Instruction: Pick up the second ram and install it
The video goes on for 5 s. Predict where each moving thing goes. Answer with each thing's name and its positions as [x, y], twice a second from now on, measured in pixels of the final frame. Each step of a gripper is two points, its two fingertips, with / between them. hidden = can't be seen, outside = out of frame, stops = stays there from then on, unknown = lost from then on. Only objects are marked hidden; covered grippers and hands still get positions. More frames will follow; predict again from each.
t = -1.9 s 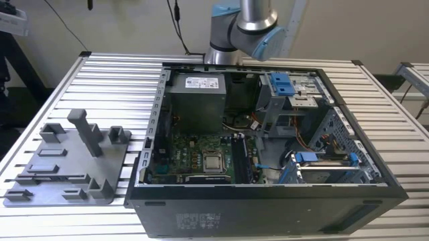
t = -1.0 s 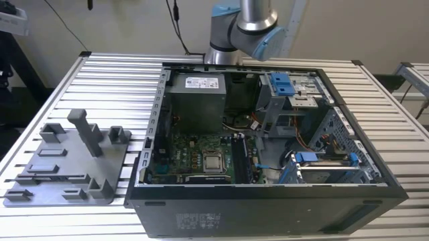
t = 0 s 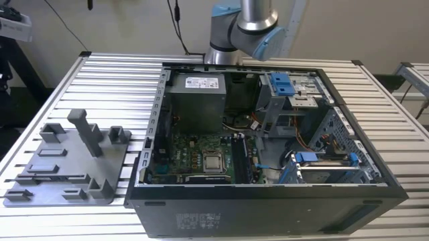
gripper: [9, 110]/outside [11, 111]/outside [12, 112]/outside [13, 114]/[1, 131] [15, 115]/[3, 132] [18, 116]/[7, 133] [20, 118]/[10, 135] [22, 121]/[12, 138] [25, 124]/[15, 141] [27, 127]/[17, 143] [29, 130]/[20, 147]

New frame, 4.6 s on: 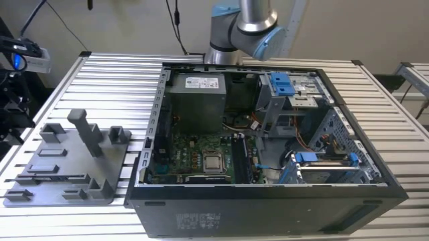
gripper: [27, 127]/[17, 144] [30, 130]/[20, 147] [32, 133]/[23, 150] [34, 136]/[25, 153] [36, 138]/[27, 155] [38, 141]/[29, 157] [40, 144]/[31, 160] [42, 147]/[34, 163] [45, 150]/[37, 166] [47, 152]/[39, 169] [49, 155]/[41, 171]

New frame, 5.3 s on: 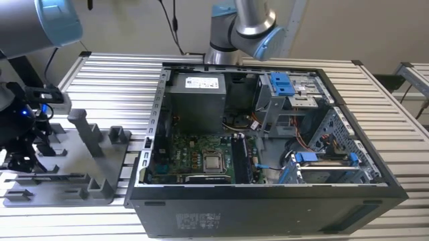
gripper: [49, 156]/[42, 172] [50, 159]/[42, 175] [50, 162]/[43, 178] [51, 165]/[44, 181] [51, 169]/[43, 186] [52, 171]/[45, 188] [53, 172]/[45, 188] [53, 172]/[45, 188] [51, 176]/[48, 184] stops

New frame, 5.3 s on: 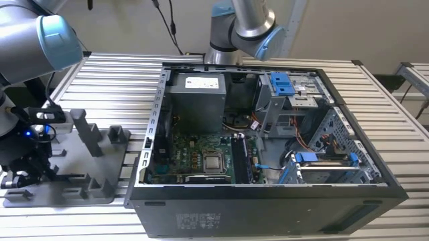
RAM stick: [52, 177] [50, 176] [48, 174] [45, 171] [43, 168] [41, 166] [39, 164] [37, 162] [35, 160] [33, 158] [31, 156]
gripper: [50, 179]/[49, 181] [49, 178]/[48, 180] [46, 176]/[45, 177] [43, 172]/[42, 174] [40, 169]/[39, 171] [38, 167]/[37, 169] [36, 165]/[35, 167] [35, 164]/[34, 165] [32, 161]/[31, 163] [30, 159]/[29, 161] [29, 158]/[28, 160]

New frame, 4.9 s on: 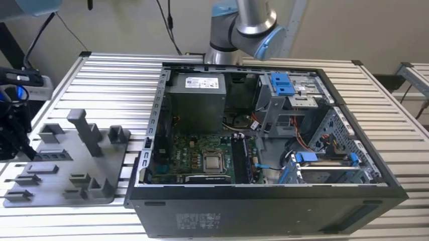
RAM stick: [31, 157] [29, 155] [27, 153] [26, 151] [24, 149] [22, 147] [20, 145] [18, 143] [15, 141] [13, 139] [11, 136]
gripper: [29, 158]/[28, 160] [27, 156]/[26, 158] [25, 154]/[24, 156] [23, 151]/[22, 153] [21, 150]/[20, 152] [20, 148]/[19, 150] [18, 146]/[17, 148] [16, 144]/[15, 146] [14, 143]/[13, 145] [12, 141]/[11, 143] [10, 138]/[9, 140]

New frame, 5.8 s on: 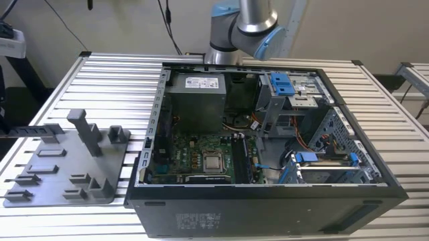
RAM stick: [7, 132] [6, 129] [4, 125] [3, 122] [1, 118] [1, 115] [0, 111] [0, 108] [0, 106] stops
gripper: [5, 132]/[3, 134] [1, 128]/outside outside outside outside outside outside outside outside stops

